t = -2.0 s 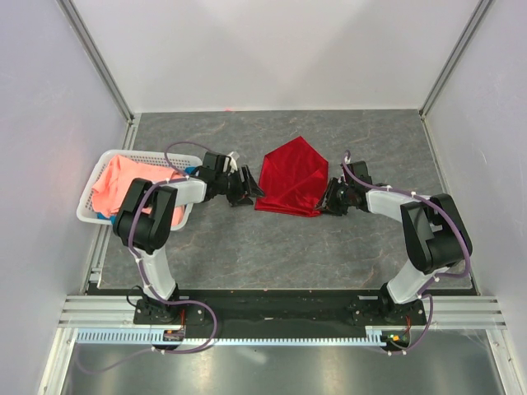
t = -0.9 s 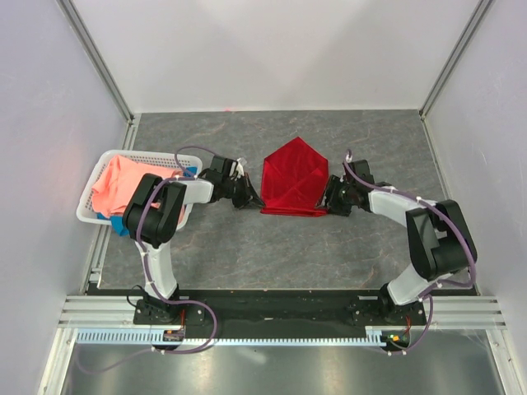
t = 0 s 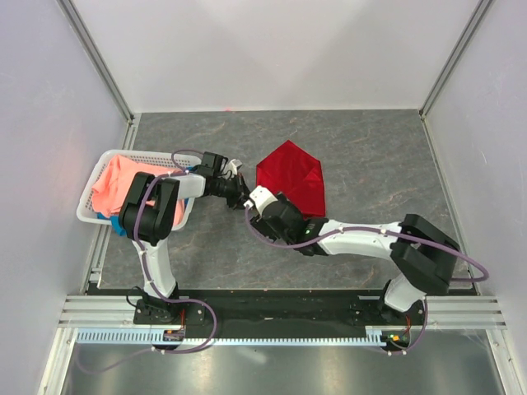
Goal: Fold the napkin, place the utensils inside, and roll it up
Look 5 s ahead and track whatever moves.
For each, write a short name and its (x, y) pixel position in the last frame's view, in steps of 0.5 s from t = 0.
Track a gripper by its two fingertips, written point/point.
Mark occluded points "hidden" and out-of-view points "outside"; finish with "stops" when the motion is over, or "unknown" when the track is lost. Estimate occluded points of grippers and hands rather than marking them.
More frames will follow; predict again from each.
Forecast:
red cloth napkin: (290, 184) (288, 184) (287, 184) (287, 184) (287, 183) (288, 186) (289, 194) (289, 200) stops
robot's left gripper: (261, 207)/(261, 207) (259, 206)/(259, 206) (257, 205)/(257, 205) (257, 205)/(257, 205) (252, 208)/(258, 201) (243, 194)/(254, 187) (249, 218)/(261, 217) (261, 212)/(273, 219) (264, 210)/(276, 219) stops
robot's right gripper: (268, 223)/(282, 208) (266, 222)/(279, 207) (276, 219)/(287, 207) (280, 214)/(284, 211) (281, 210)/(281, 210) (286, 217)/(286, 217) (285, 224)/(285, 224) (283, 227)/(283, 227) stops

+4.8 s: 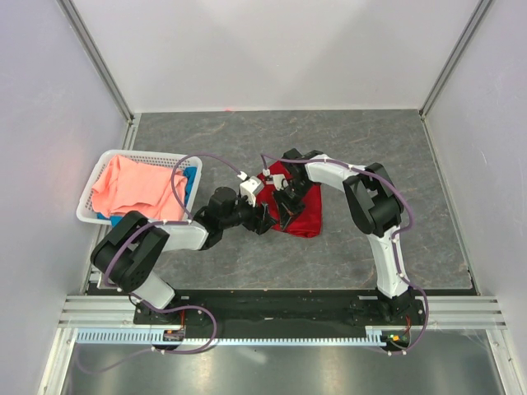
red cloth napkin: (289, 202) (289, 202) (290, 202) (291, 198) (283, 197) (279, 198) (278, 198) (279, 202) (279, 208) (280, 214) (280, 214)
robot's left gripper: (265, 211)/(277, 221) (264, 215)/(274, 223) (266, 220)/(267, 220) (267, 221)/(267, 221) (260, 224)/(260, 224) (257, 225)/(257, 225) (256, 225)/(256, 225) (258, 224)/(258, 224) (253, 215)/(260, 215) (240, 217)/(253, 218) (237, 228)/(251, 229)
robot's right gripper: (282, 229)/(282, 229) (282, 229)/(282, 229) (282, 228)/(282, 228) (288, 218)/(298, 216) (292, 230)/(306, 216) (283, 236)/(293, 218) (289, 236)/(295, 222) (292, 230)/(292, 230) (287, 241)/(287, 241) (288, 249)/(288, 249) (286, 249)/(286, 249)

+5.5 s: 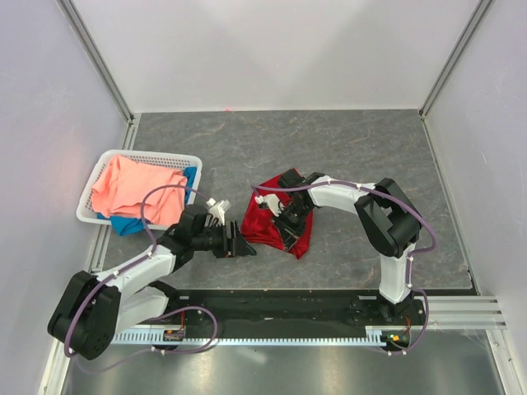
robot's left gripper: (245, 253)/(255, 252) (254, 249)/(263, 247) (257, 237)/(266, 234) (254, 232)/(263, 230) (244, 220)/(257, 221) (238, 224)/(251, 225) (239, 227)/(250, 228) (243, 222)/(252, 222) (248, 223)/(248, 223) stops
robot's right gripper: (286, 249)/(286, 249) (285, 249)/(285, 249) (285, 249)/(285, 249) (284, 251)/(284, 251) (283, 252)/(283, 252) (283, 252)/(283, 252) (283, 252)/(283, 252) (283, 252)/(283, 252) (284, 251)/(284, 251) (283, 243)/(287, 241) (284, 222)/(292, 214)

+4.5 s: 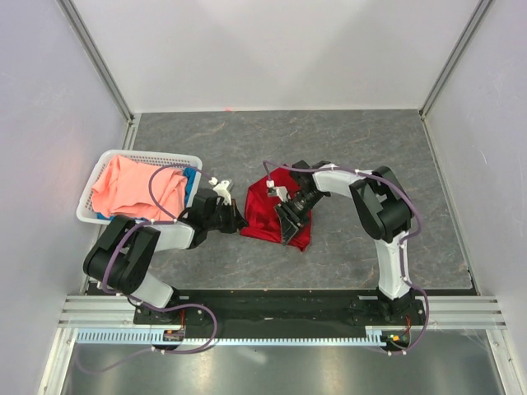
robot's left gripper: (248, 223)/(248, 223) (248, 223)/(248, 223) (249, 223)/(249, 223) (250, 223)/(250, 223) (250, 223)/(250, 223) (251, 223)/(251, 223) (251, 223)/(251, 223) (251, 223)/(251, 223) (246, 223)/(254, 222) (240, 231)/(254, 230) (250, 234)/(254, 233)
robot's right gripper: (283, 243)/(287, 241) (284, 222)/(292, 214) (284, 243)/(290, 236) (291, 260)/(298, 253) (289, 246)/(296, 239) (292, 241)/(299, 233) (274, 233)/(280, 221) (275, 229)/(276, 226) (275, 230)/(275, 230) (276, 236)/(276, 236) (276, 239)/(276, 239)

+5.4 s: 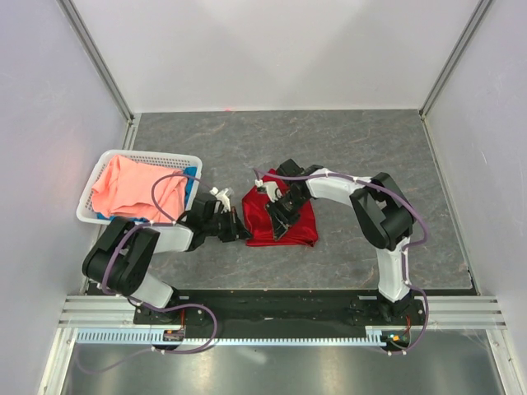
red cloth napkin: (279, 212) (270, 208) stops
robot's left gripper: (252, 236)/(252, 236) (241, 229)/(241, 229) stops
robot's right gripper: (276, 238)/(278, 236) (291, 243)/(301, 226) (292, 249)/(300, 230) (299, 245)/(301, 238) (298, 238)/(298, 238) (297, 234)/(297, 234) (295, 232)/(299, 229) (272, 227)/(279, 214) (257, 244)/(263, 230) (252, 243)/(256, 230) (251, 242)/(255, 229)

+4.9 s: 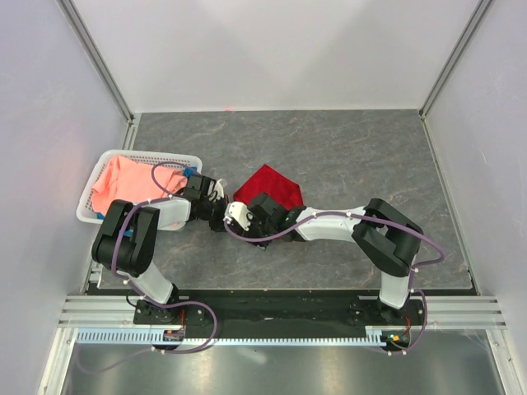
red cloth napkin: (268, 206) (269, 206) (270, 207) (274, 213) (279, 220) (282, 225) (281, 225) (280, 224) (278, 223) (272, 221) (270, 221)
robot's left gripper: (242, 230)/(242, 230) (243, 230)/(243, 230) (244, 230)/(244, 230) (238, 226)/(247, 223) (240, 235)/(249, 235) (250, 244)/(260, 246) (252, 247)/(259, 249) (256, 248)/(256, 248) (252, 249)/(252, 249) (247, 247)/(247, 247) (246, 248)/(246, 248)
robot's right gripper: (251, 243)/(255, 231) (251, 238)/(254, 225) (250, 237)/(250, 235) (255, 247)/(255, 247) (266, 253)/(266, 253) (261, 254)/(261, 254) (261, 253)/(261, 253) (261, 244)/(264, 243) (281, 230)/(290, 221) (291, 267)/(301, 258) (290, 255)/(300, 246)

